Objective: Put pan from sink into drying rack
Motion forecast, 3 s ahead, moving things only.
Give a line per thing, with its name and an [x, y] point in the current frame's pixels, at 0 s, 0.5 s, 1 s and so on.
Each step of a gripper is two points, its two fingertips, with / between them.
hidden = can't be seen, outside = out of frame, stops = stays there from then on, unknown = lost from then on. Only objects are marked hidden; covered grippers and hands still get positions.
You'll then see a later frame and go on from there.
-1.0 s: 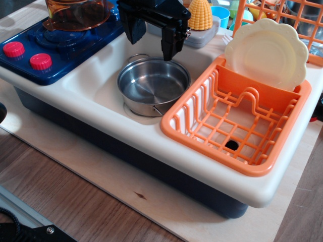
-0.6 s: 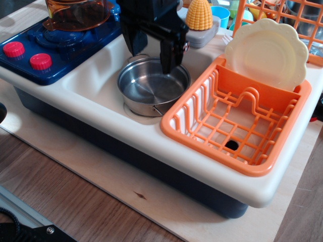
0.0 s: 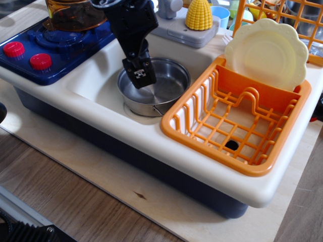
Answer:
small steel pan: [154, 86] [154, 86] [154, 86] [154, 86] [154, 86] [154, 77] [164, 38]
black robot gripper: [143, 55]/[147, 85] [146, 61]/[142, 91] [142, 69]/[132, 98] [146, 86]/[137, 114] [148, 99]/[143, 119] [152, 95]/[151, 103] [168, 57]/[169, 66]

